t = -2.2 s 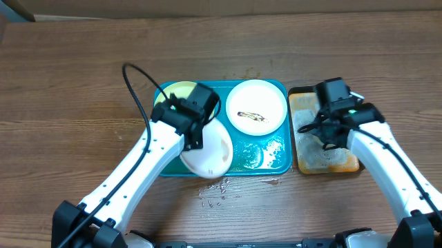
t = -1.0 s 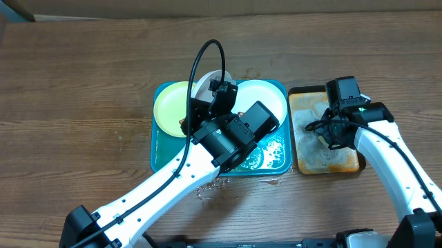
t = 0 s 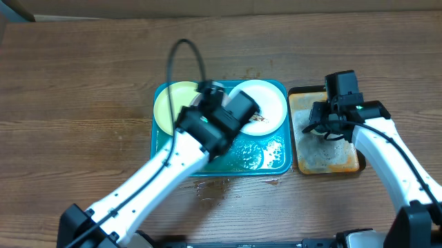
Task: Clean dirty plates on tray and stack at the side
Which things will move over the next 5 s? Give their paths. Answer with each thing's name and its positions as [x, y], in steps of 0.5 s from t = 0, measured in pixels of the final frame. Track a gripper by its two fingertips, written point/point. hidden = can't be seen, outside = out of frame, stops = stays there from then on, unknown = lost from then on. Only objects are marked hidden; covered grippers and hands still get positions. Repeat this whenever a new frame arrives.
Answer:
pale pink plate: [209, 114] [179, 123] [144, 117] [129, 123] [114, 129] [105, 135] stops
yellow-green sponge: [318, 128] [313, 139] [313, 144] stops
robot's left gripper: [181, 116]/[182, 116] [147, 123]/[148, 123] [96, 123]/[96, 123] [76, 121]/[76, 121] [77, 143]/[77, 143] [76, 160]/[92, 145] [121, 104]/[141, 96] [148, 91]/[174, 91] [153, 94]/[176, 95] [158, 96]/[173, 97] [156, 104]/[173, 105]
robot's right gripper: [319, 121]/[320, 121] [311, 138]/[313, 138] [309, 137]/[313, 138] [309, 138]/[313, 138] [309, 138]/[313, 138] [308, 138]/[314, 138] [308, 138]/[314, 138] [308, 140]/[315, 141] stops

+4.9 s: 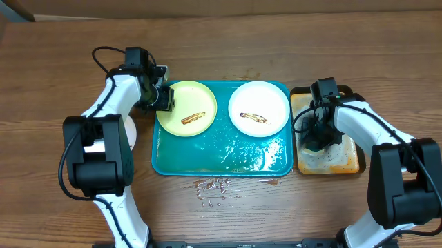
yellow plate: [186, 109] [186, 109] [189, 112] [193, 117] [197, 123] [200, 134] [197, 144] [201, 152] stops
yellow-green sponge: [313, 146] [313, 146] [313, 146] [313, 147] [313, 147] [313, 148] [311, 147] [307, 141] [306, 129] [280, 135] [248, 146]
robot's left gripper: [157, 104]/[174, 105] [158, 96]/[175, 98] [161, 91]/[179, 94] [164, 116]/[175, 117] [167, 125]/[174, 125] [173, 138]/[173, 138] [165, 152]/[165, 152] [172, 162]/[173, 162] [173, 162]/[173, 162] stops
robot's right gripper: [308, 142]/[315, 142] [308, 142]/[315, 142] [308, 142]/[315, 142] [309, 143]/[315, 143] [309, 144]/[315, 144] [308, 145]/[316, 145] [306, 147]/[307, 148] [305, 140]/[305, 140] [307, 124]/[308, 124] [238, 132]/[239, 132] [201, 153]/[202, 153]

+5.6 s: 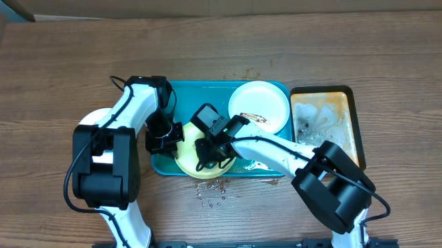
yellow-green sponge: [209, 160] [221, 138] [214, 128] [215, 128] [218, 143] [219, 148] [219, 131] [214, 124] [213, 130] [220, 146] [242, 140]
robot's right gripper: [207, 159]/[207, 159] [222, 136]/[224, 135] [210, 122]/[212, 121] [217, 132]/[220, 130] [221, 148]/[222, 147] [213, 160]/[214, 159] [224, 133]/[224, 133] [213, 123]/[214, 122] [214, 136]/[214, 136] [222, 154]/[223, 154] [227, 138]/[228, 138]

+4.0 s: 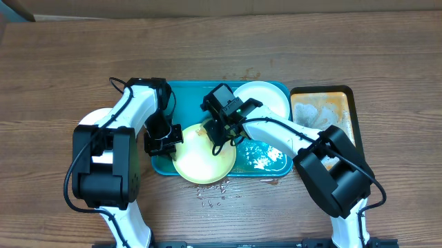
yellow plate: [204, 154] [204, 153] [203, 149] [191, 139] [178, 130] [175, 129] [172, 128] [172, 128] [172, 128] [177, 122] [189, 110]
yellow-green sponge: [213, 130] [221, 147] [245, 138] [294, 126] [319, 135] [317, 144] [315, 147] [315, 147] [315, 143] stops
robot's left gripper: [174, 161]/[174, 161] [174, 161]/[174, 161] [174, 160]/[174, 160] [156, 144]/[156, 144] [141, 137]/[141, 137] [137, 126]/[138, 126] [141, 125]/[141, 125] [141, 125]/[141, 125] [141, 125]/[142, 125] [142, 124]/[142, 124] [163, 100]/[164, 100]
robot's right gripper: [214, 137]/[215, 137] [222, 155]/[222, 154] [230, 136]/[231, 135] [305, 117]/[306, 117] [320, 132]/[321, 132] [312, 137]/[318, 138] [314, 135]/[319, 136] [310, 143]/[317, 144] [316, 136]/[317, 136] [312, 141]/[315, 141] [311, 141]/[315, 141]

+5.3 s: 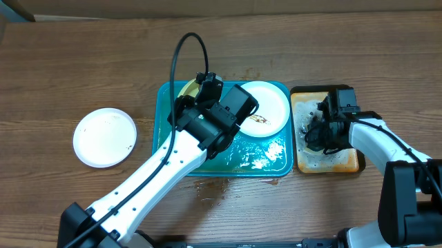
yellow plate: [195, 103] [168, 111] [141, 119] [100, 123] [99, 132] [104, 137] stops
white plate: [259, 109] [259, 109] [259, 109] [259, 109] [259, 109] [259, 109] [259, 109] [256, 115] [247, 129] [239, 144] [239, 144]
robot's left gripper: [175, 102]/[175, 102] [167, 103]/[167, 103] [114, 120]/[114, 120] [64, 139]/[64, 139] [68, 152]/[84, 137] [148, 103]/[169, 97] [213, 78]/[239, 86] [225, 95]/[233, 98] [219, 117]/[221, 117] [208, 134]/[214, 136] [225, 96]/[237, 107]

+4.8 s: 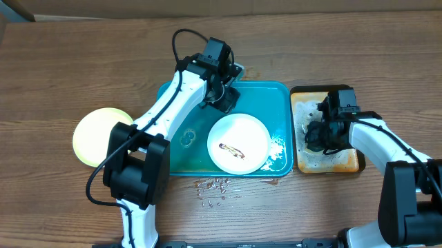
white plate: [239, 144] [239, 144] [239, 144] [243, 143] [240, 137] [232, 128] [233, 129] [234, 130] [240, 133] stops
yellow-green sponge: [314, 143] [314, 143] [314, 143] [314, 143] [313, 143] [314, 143] [317, 146] [310, 142] [266, 126] [239, 140] [244, 140]
robot's left gripper: [219, 98]/[234, 106] [230, 95]/[240, 109] [235, 110]/[240, 120] [231, 120]/[231, 120] [207, 132]/[207, 132] [203, 134]/[203, 134] [203, 135]/[204, 135] [205, 137]/[205, 137] [210, 138]/[211, 138] stops
robot's right gripper: [311, 142]/[315, 143] [311, 142]/[315, 143] [311, 142]/[315, 143] [311, 142]/[315, 143] [312, 140]/[314, 140] [313, 139]/[314, 139] [318, 145]/[319, 145] [315, 130]/[315, 131] [255, 129]/[255, 129] [233, 147]/[233, 147] [247, 139]/[247, 139]

